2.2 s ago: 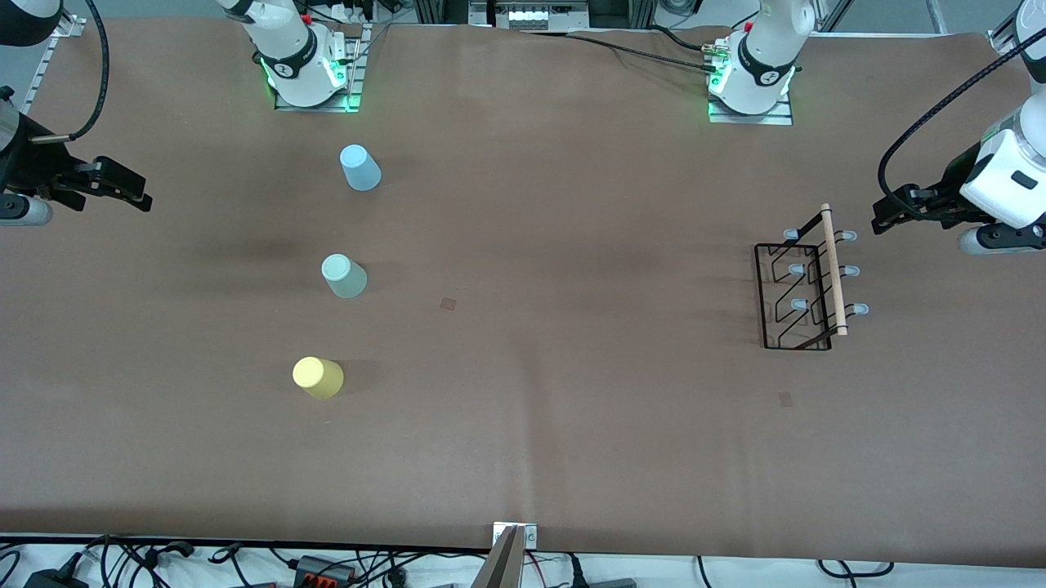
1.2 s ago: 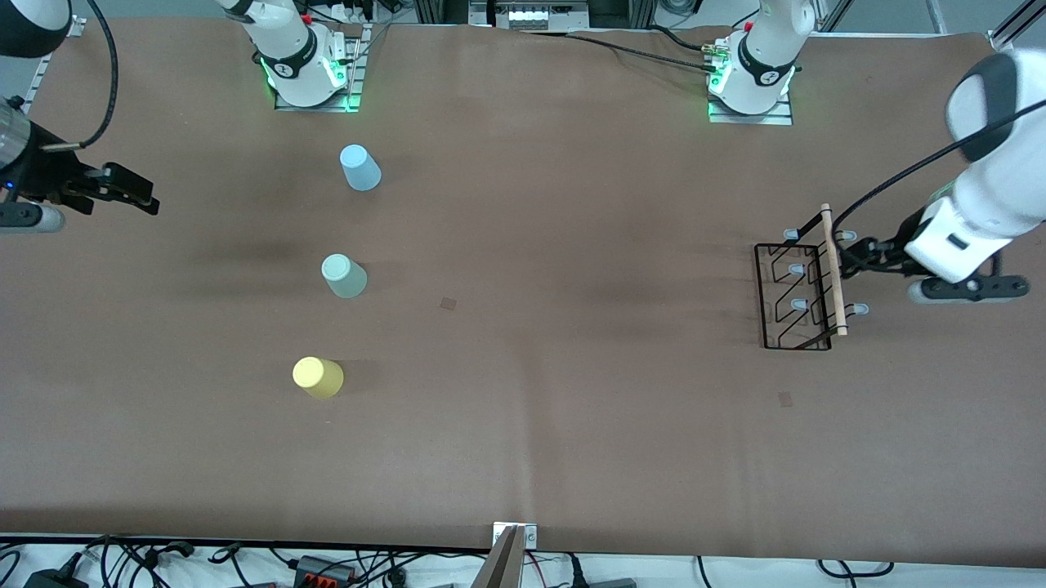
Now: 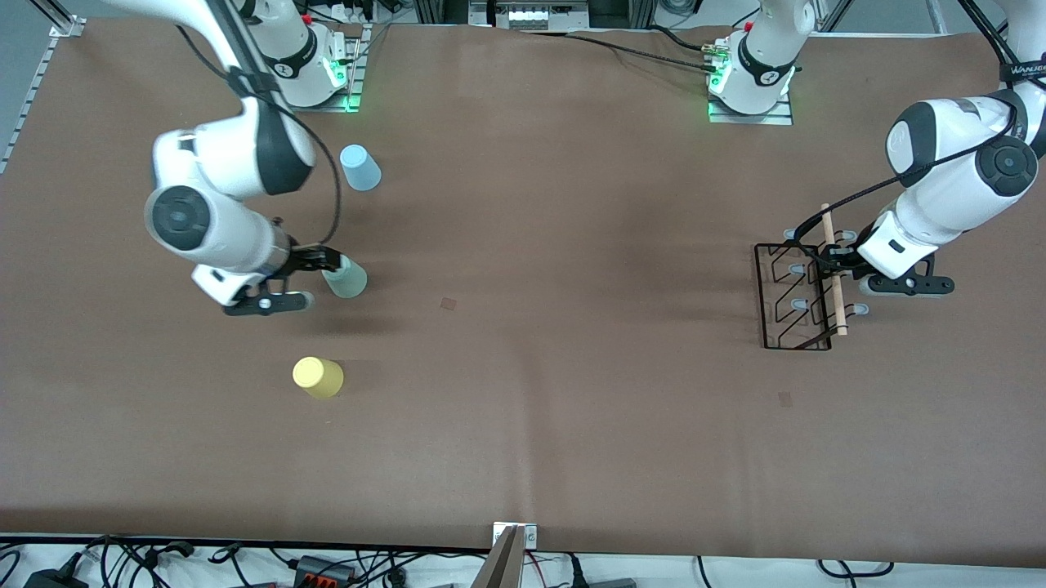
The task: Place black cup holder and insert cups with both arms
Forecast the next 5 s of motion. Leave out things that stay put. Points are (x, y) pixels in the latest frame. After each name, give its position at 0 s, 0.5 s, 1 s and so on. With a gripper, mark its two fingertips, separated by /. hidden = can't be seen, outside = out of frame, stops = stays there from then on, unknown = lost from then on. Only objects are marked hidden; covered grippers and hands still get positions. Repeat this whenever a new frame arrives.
black wire cup holder with wooden handle: (806, 286) (806, 286) (797, 284) (732, 273) (626, 264) (582, 258) (538, 252) (510, 248) stops
mint green cup: (343, 276) (343, 276) (343, 276) (343, 276) (340, 277) (325, 280) (310, 284) (306, 281) (347, 256) (402, 229) hidden
robot's left gripper: (823, 274)/(854, 275) (825, 273)/(842, 273) (820, 269)/(828, 270) (754, 256)/(762, 258) (615, 246)/(624, 248) (512, 225)/(520, 227) (501, 233)/(509, 234) (502, 241)/(533, 244) (570, 269)/(620, 267) (673, 290)/(726, 295) (793, 294)/(852, 300)
robot's right gripper: (281, 272)/(330, 268) (301, 281)/(347, 281) (312, 271)/(355, 274) (316, 268)/(358, 271) (324, 269)/(354, 272) (307, 270)/(338, 272) (274, 277)/(308, 280) (276, 277)/(310, 280) (321, 252)/(355, 249) (406, 207)/(440, 198) (454, 183)/(486, 175)

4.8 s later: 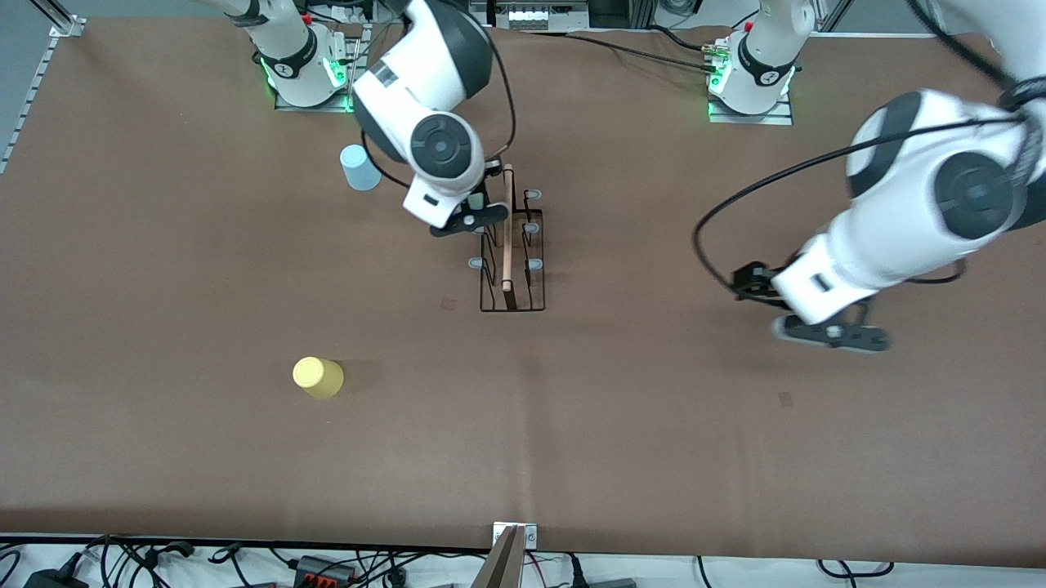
robot's left gripper: (739, 294)/(796, 303) (853, 270)/(917, 270) (847, 238)/(910, 238) (844, 228)/(907, 228) (842, 228)/(905, 228) (836, 226)/(899, 227) stops
robot's right gripper: (445, 184)/(477, 176) (454, 188)/(486, 181) (457, 196)/(489, 189) (461, 203)/(492, 198) (432, 218)/(481, 219) (299, 310)/(346, 326) (263, 376)/(310, 385) (280, 380)/(323, 388) (281, 382)/(326, 386) (289, 379)/(332, 382) (300, 372)/(331, 373)

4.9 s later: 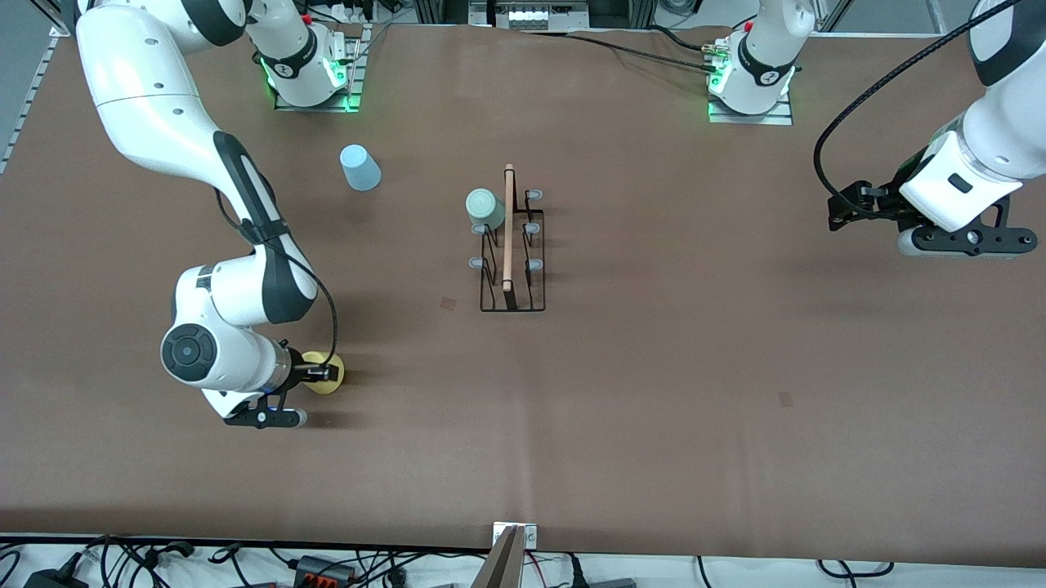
yellow cup: (320, 372) (380, 323) (437, 279) (473, 268) stops
robot's right gripper: (298, 375)/(329, 376) (336, 337)/(370, 334) (418, 276)/(454, 272) (450, 270)/(485, 266) (455, 274)/(489, 271) (457, 278)/(489, 276) (452, 279)/(496, 277) (393, 309)/(444, 310) (292, 313)/(347, 317) (159, 310)/(218, 318) (42, 277)/(109, 279)

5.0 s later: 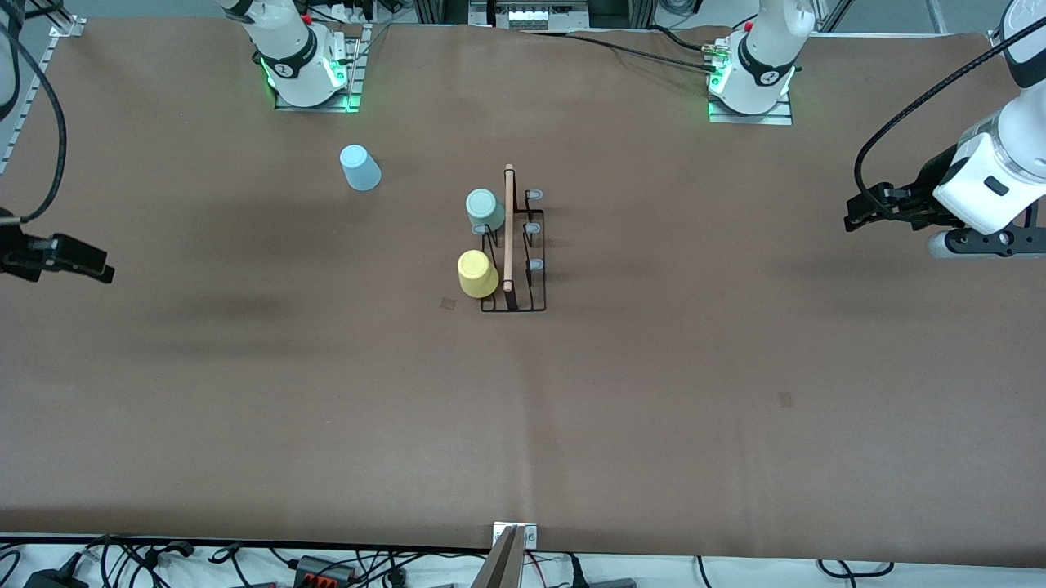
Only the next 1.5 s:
robot's right gripper: (42, 276)/(109, 278) (64, 255)/(129, 257) (82, 217)/(143, 219) (81, 213)/(143, 216)

